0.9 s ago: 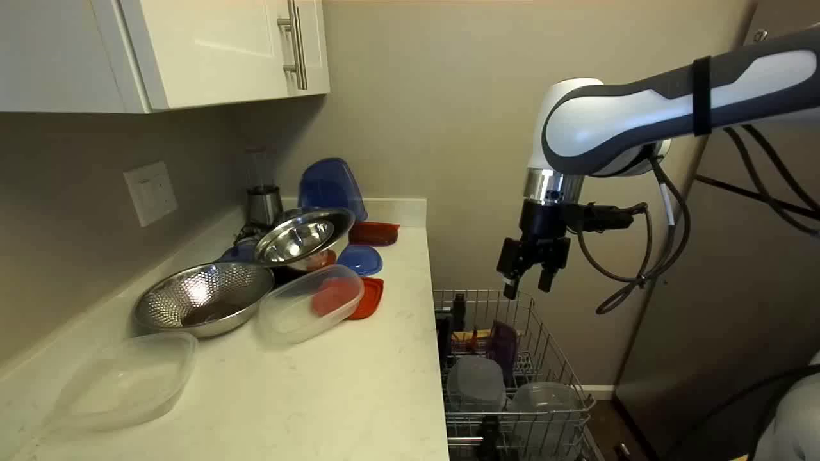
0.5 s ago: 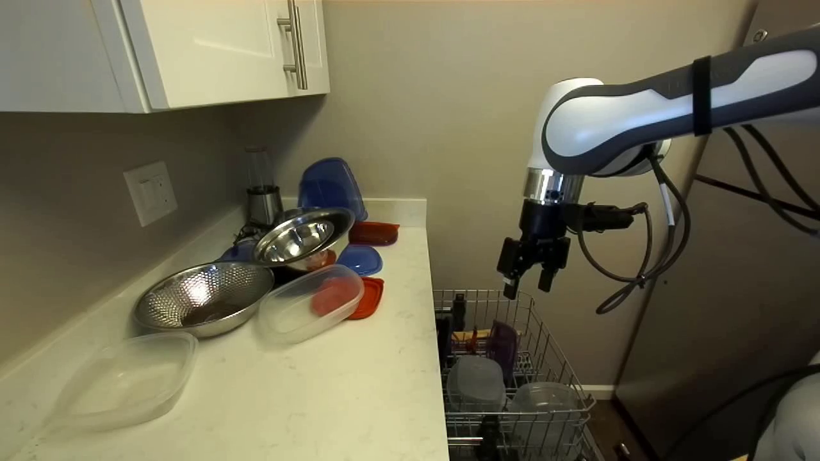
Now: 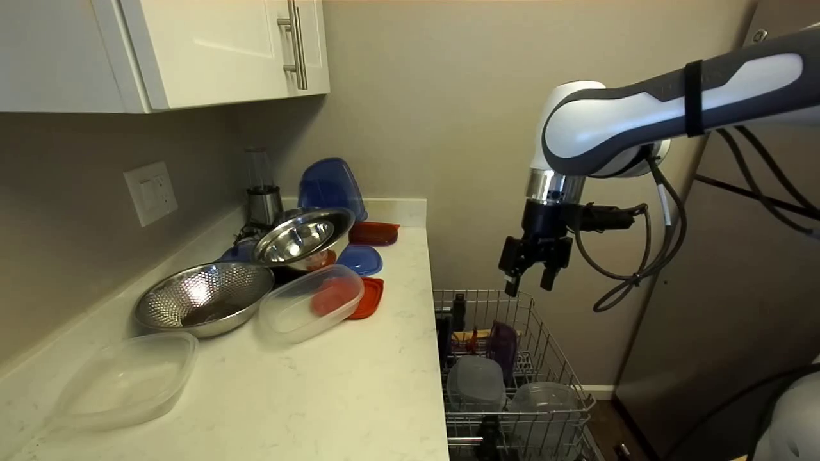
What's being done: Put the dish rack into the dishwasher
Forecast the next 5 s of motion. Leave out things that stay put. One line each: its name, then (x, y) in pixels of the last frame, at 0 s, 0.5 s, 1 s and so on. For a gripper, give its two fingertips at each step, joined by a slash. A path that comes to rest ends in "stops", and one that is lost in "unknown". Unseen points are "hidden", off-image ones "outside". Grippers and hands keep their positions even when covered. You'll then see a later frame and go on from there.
gripper: (545, 289)/(512, 294) (555, 297)/(521, 297) (563, 321)/(529, 318) (571, 334)/(537, 331) (582, 330)/(547, 327) (582, 330)/(547, 326) (568, 337)/(537, 331) (570, 339)/(540, 334) (581, 348)/(551, 344) (583, 350)/(552, 348) (588, 346)/(558, 346)

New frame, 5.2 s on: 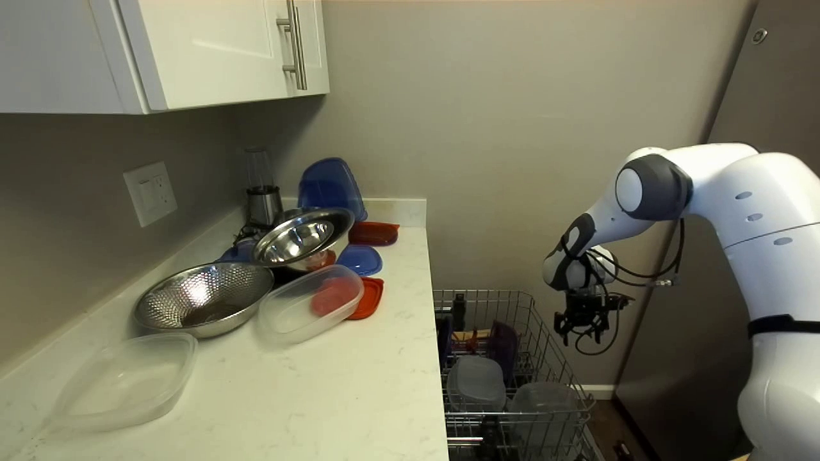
wire dish rack with plastic containers: (498, 374) (498, 374) (498, 374) (490, 374) (472, 374) (453, 374) (438, 374) (424, 374) (410, 374) stops
gripper: (596, 343)/(567, 345) (605, 338)/(575, 341) (590, 344)/(561, 345) (583, 343)/(554, 343) (576, 342)/(547, 342) (547, 340)/(519, 341) (514, 336)/(486, 336) (489, 334)/(462, 334) (475, 332)/(448, 332) (478, 329)/(450, 329) (501, 322)/(471, 321)

